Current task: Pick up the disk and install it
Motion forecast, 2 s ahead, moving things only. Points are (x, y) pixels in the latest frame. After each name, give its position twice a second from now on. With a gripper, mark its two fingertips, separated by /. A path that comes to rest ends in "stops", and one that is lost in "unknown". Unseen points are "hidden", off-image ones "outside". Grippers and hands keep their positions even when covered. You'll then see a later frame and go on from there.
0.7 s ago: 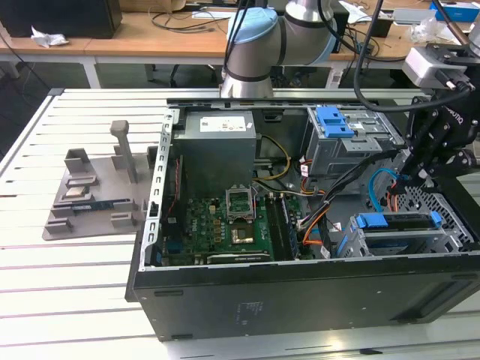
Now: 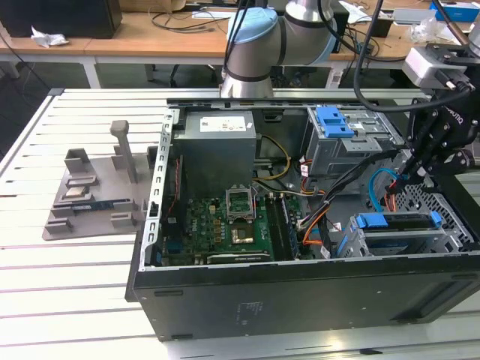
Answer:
gripper: (408, 177)/(411, 182) (408, 179)/(411, 184) (413, 190)/(416, 195) (417, 201)/(421, 207) (418, 202)/(421, 208)

